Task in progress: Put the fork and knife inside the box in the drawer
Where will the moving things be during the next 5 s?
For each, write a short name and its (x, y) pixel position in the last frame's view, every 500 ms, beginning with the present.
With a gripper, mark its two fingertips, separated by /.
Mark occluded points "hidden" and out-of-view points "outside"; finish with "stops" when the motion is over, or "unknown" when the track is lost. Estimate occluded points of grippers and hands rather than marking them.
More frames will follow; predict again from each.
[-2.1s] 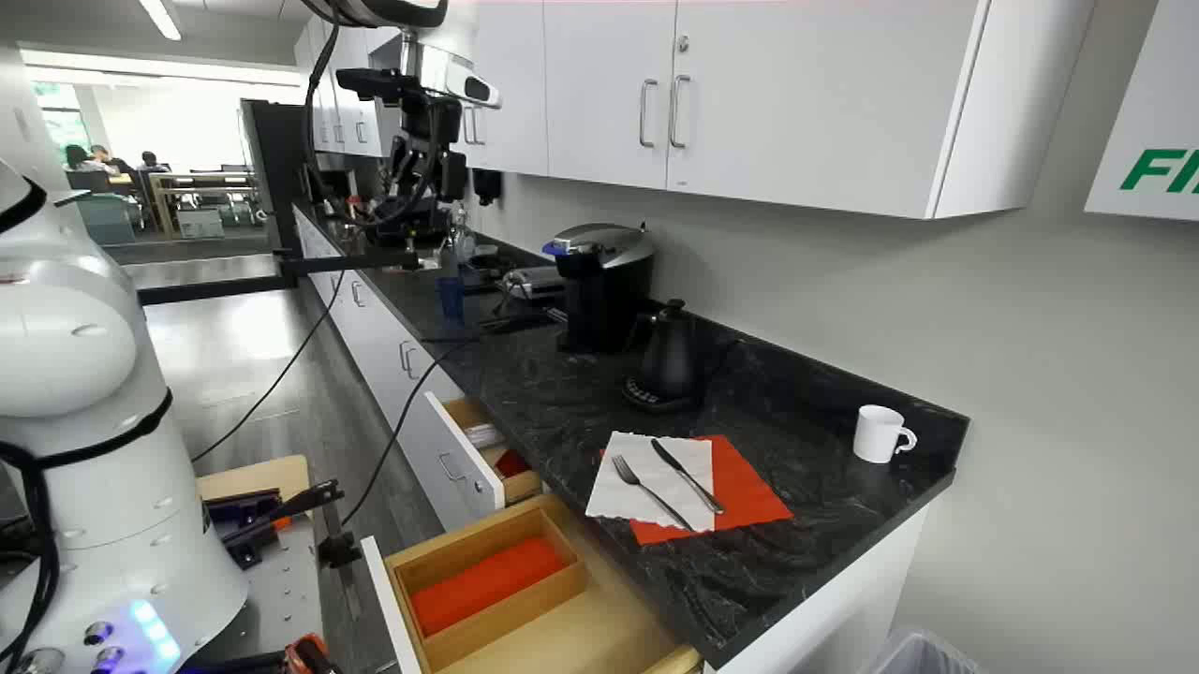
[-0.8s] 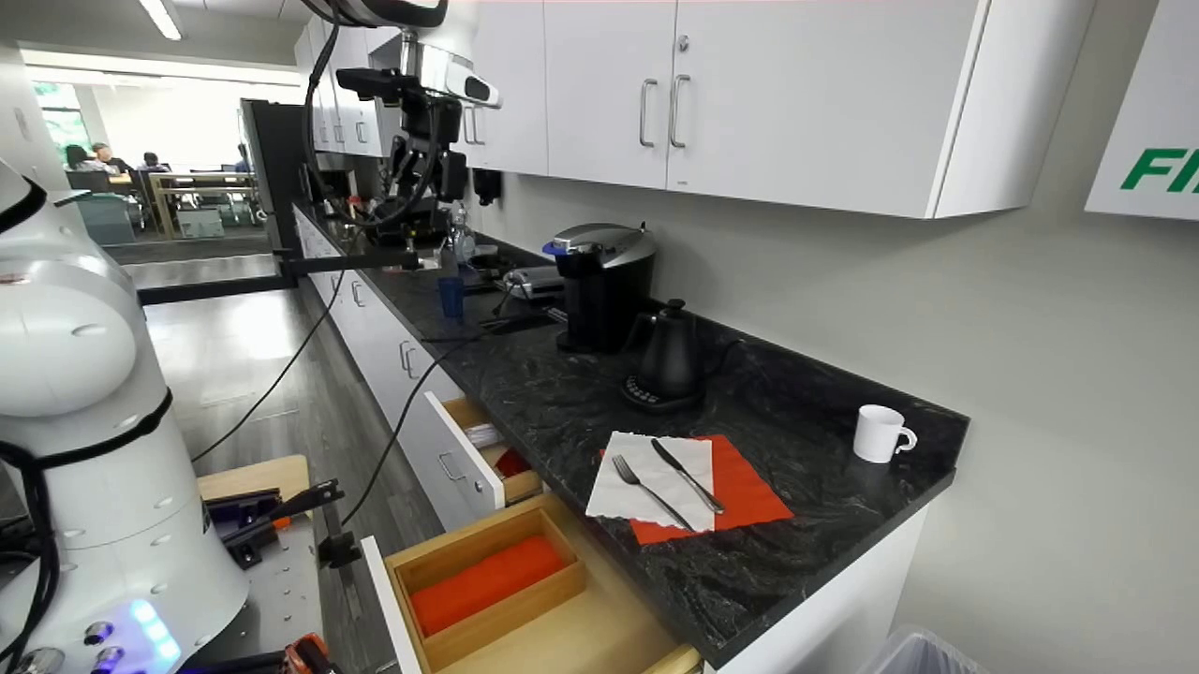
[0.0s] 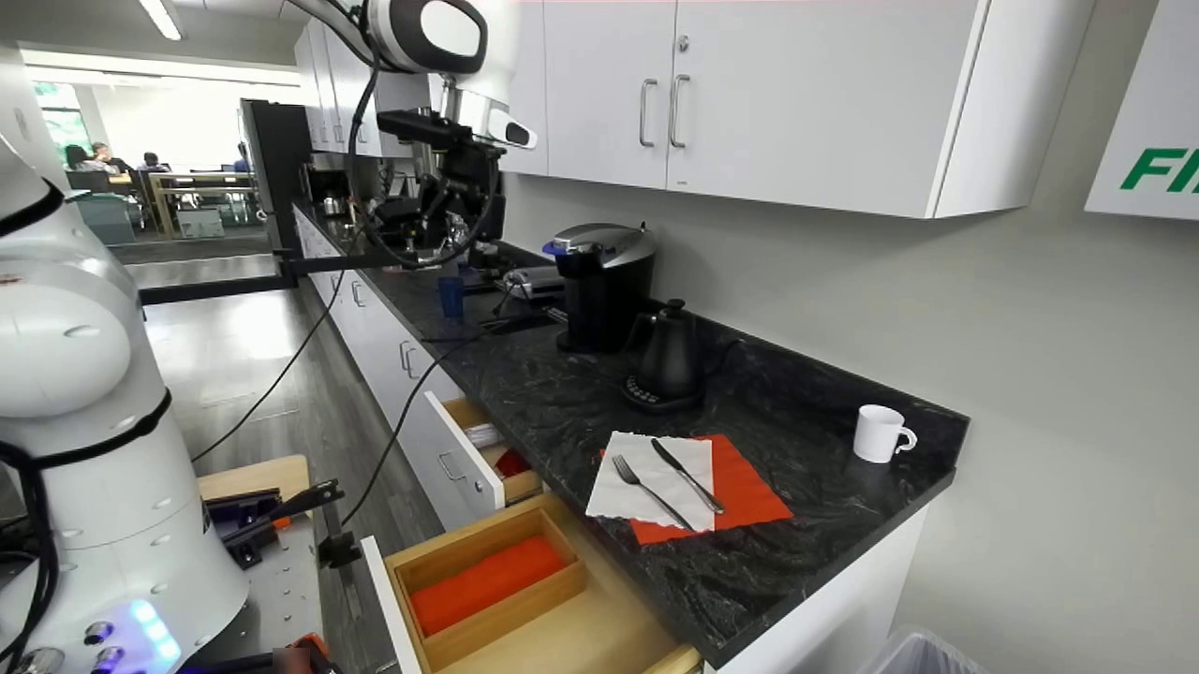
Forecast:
gripper: (474, 264)/(434, 248) (560, 321)/(532, 300) (608, 346)/(596, 322) (631, 381)/(635, 355) (622, 414)/(646, 392) (620, 416)/(645, 394) (622, 437)/(656, 418) (596, 462)/(641, 451) (617, 471)/(666, 464) (630, 478)/(678, 472) (621, 485)/(668, 480)

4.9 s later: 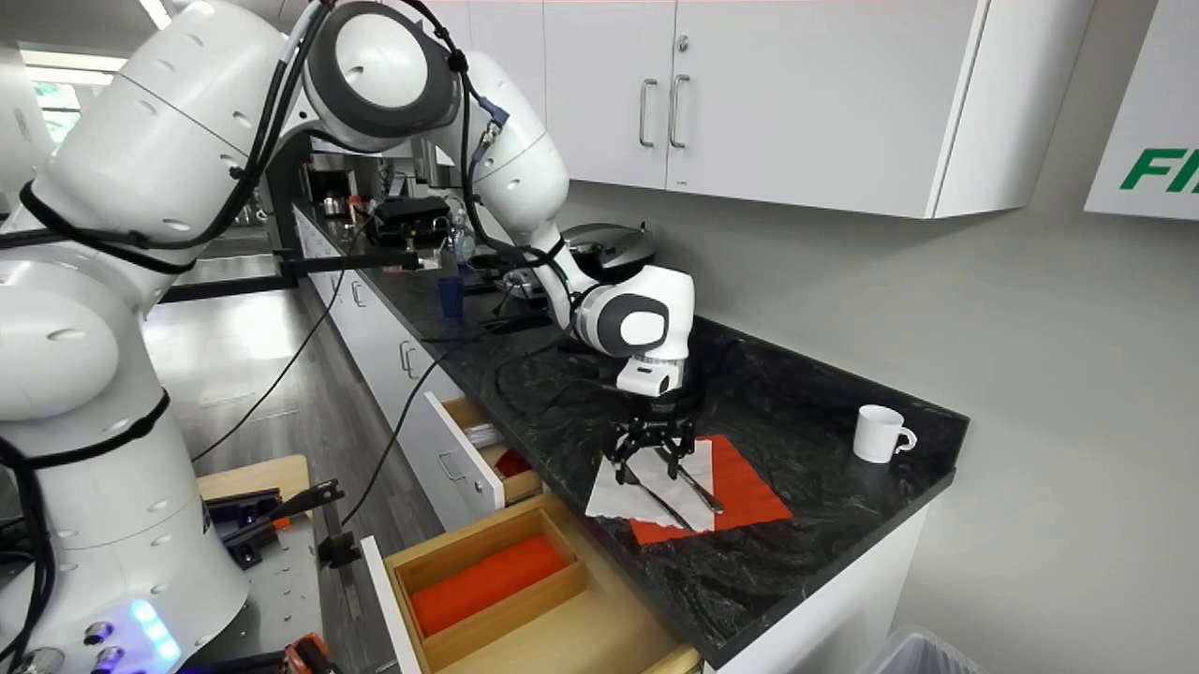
metal fork: (652, 492) (652, 492) (652, 496) (653, 501) (654, 505) (677, 493) (678, 491) (672, 496) (662, 502) stops
gripper: (625, 482)/(672, 477) (618, 491)/(665, 486) (622, 496)/(668, 492) (638, 503)/(661, 501) (649, 504)/(655, 504) (671, 485)/(677, 484) (673, 477)/(679, 477) (667, 487)/(674, 487) (658, 502)/(664, 502) (648, 502)/(673, 502) (640, 500)/(681, 500)

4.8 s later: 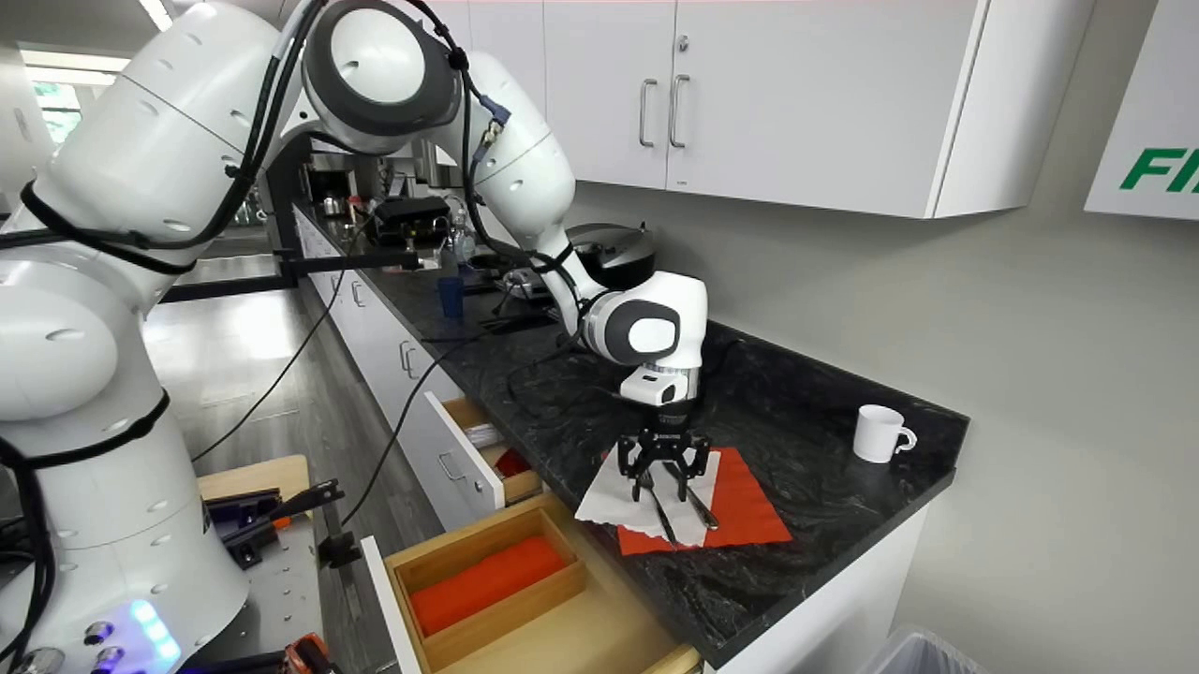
metal fork: (658, 505) (658, 505) (667, 505) (672, 498) (669, 466) (627, 454) (585, 442) (549, 433) (594, 464) (586, 455) (541, 437)
gripper: (640, 500)/(681, 499) (648, 503)/(672, 503) (663, 500)/(667, 499) (669, 491)/(674, 491) (672, 466)/(677, 467) (604, 453)/(609, 455) (531, 437)/(535, 440) (546, 447)/(550, 449) (609, 467)/(614, 468) (606, 461)/(609, 463) (546, 430)/(549, 432)

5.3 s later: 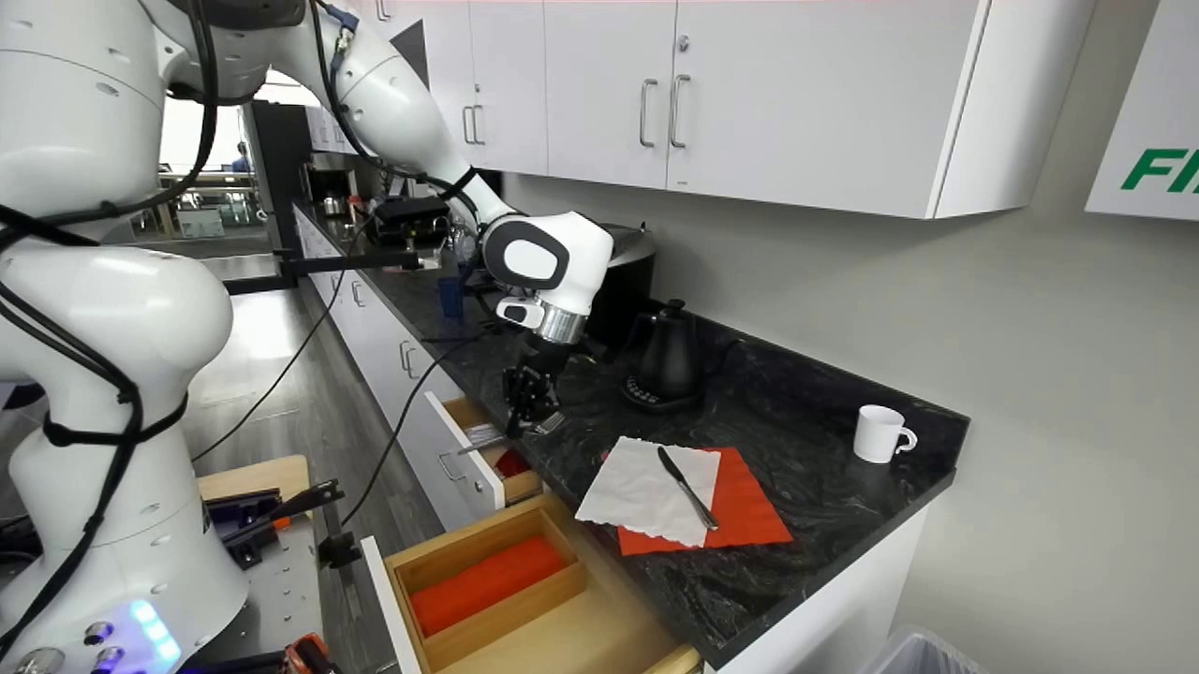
metal fork: (502, 438) (486, 455) (485, 481) (498, 508) (509, 529) (512, 541) (505, 571) (500, 597) stops
gripper: (514, 435)/(517, 437) (490, 452)/(492, 454) (485, 481)/(488, 483) (499, 511)/(501, 513) (514, 528)/(516, 530) (515, 539)/(517, 541) (511, 540)/(521, 551) (512, 524)/(537, 549) (524, 458)/(556, 481) (542, 453)/(586, 461) (584, 456)/(632, 460)

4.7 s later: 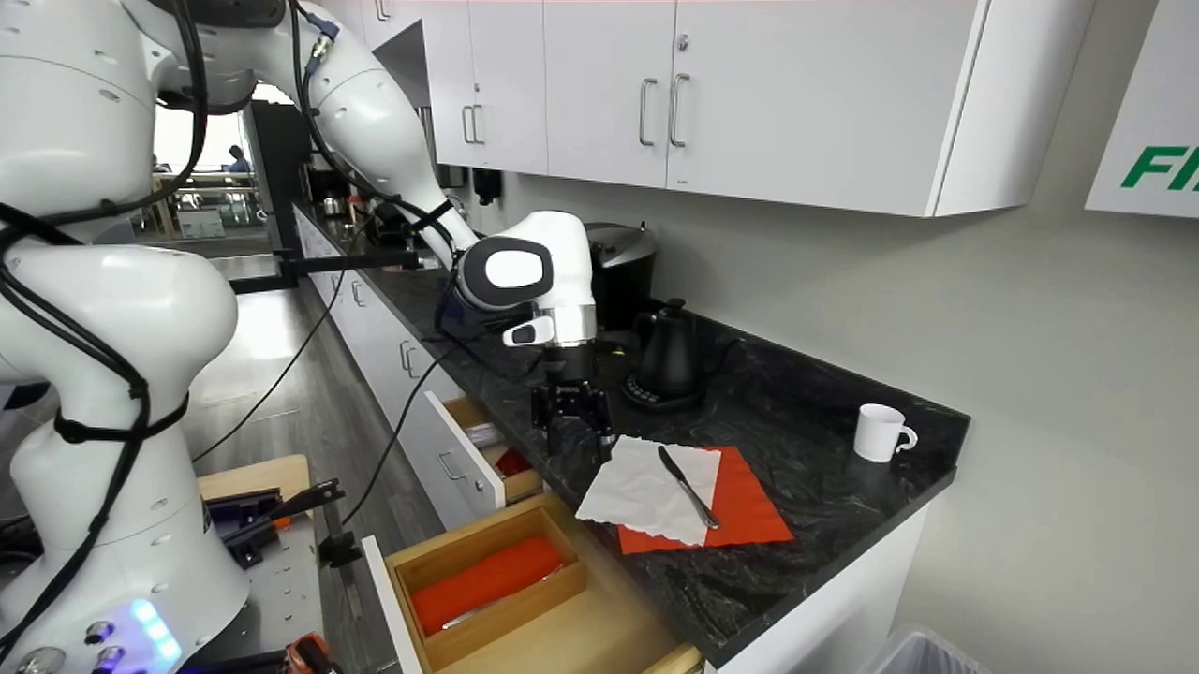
gripper: (557, 456)/(603, 461) (605, 454)/(654, 459) (622, 454)/(673, 459) (631, 465)/(685, 465) (637, 470)/(692, 468) (640, 472)/(695, 470) (648, 483)/(704, 479) (674, 504)/(728, 496) (684, 497)/(734, 488) (688, 489)/(738, 483) (686, 485)/(736, 484)

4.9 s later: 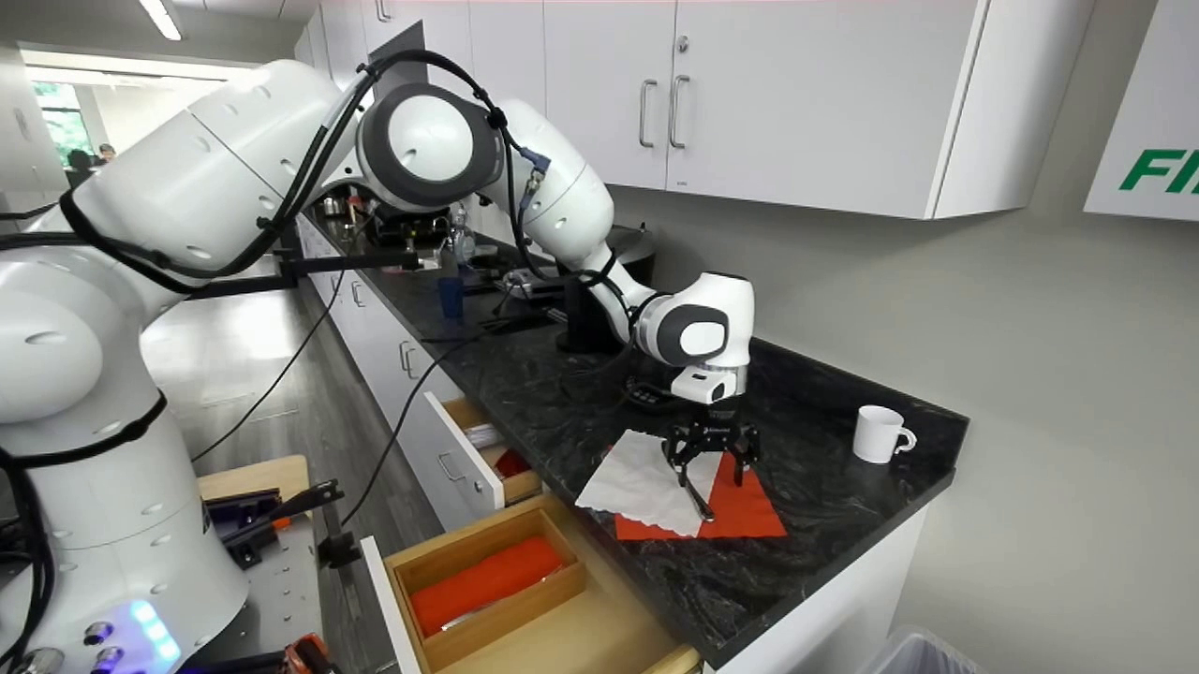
gripper: (687, 486)/(738, 484) (683, 483)/(733, 483) (678, 484)/(727, 485) (678, 483)/(727, 484) (675, 475)/(724, 474) (655, 480)/(706, 481) (642, 489)/(693, 489) (638, 499)/(690, 495) (650, 496)/(703, 490) stops

